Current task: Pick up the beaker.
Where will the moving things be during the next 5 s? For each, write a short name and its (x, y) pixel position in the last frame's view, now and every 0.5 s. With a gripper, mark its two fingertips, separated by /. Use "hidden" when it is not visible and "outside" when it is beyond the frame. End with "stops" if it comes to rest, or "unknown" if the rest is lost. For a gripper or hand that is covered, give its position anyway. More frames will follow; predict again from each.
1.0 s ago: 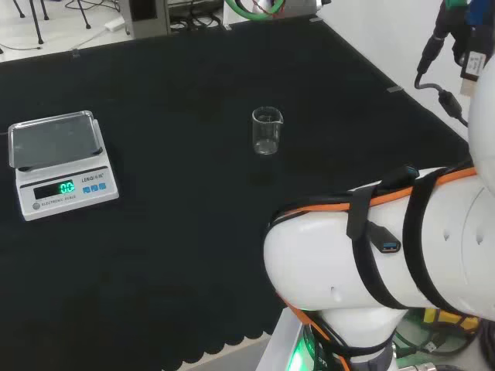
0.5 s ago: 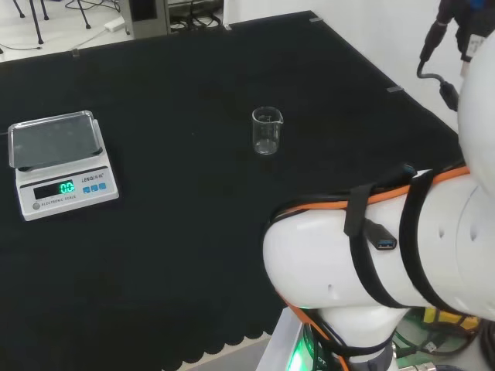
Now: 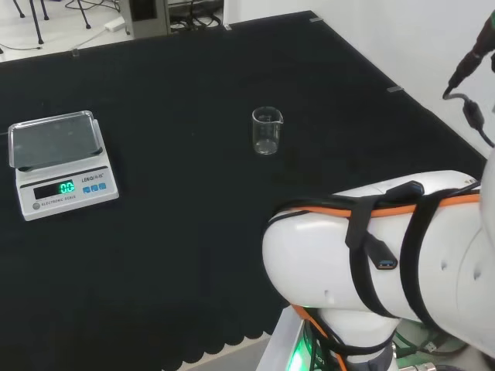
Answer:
robot gripper with white fingers: outside (240, 34)/(261, 0) (240, 73)/(260, 32) (240, 113)/(259, 64) (243, 128)/(261, 78) (248, 126)/(265, 80) (253, 125)/(270, 82) (253, 131)/(269, 87) (252, 136)/(268, 93) (253, 140)/(268, 97) (253, 141)/(267, 96)

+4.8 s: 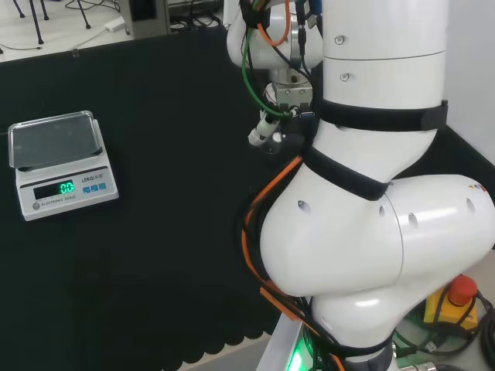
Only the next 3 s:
clear glass beaker: (267, 131) (267, 131) (267, 131) (268, 130) (268, 129) (263, 118) (237, 96)
robot gripper with white fingers: (254, 139)/(268, 95) (252, 145)/(265, 98) (259, 150)/(267, 106) (264, 149)/(271, 111) (265, 148)/(272, 112) (260, 137)/(268, 100) (235, 115)/(242, 77)

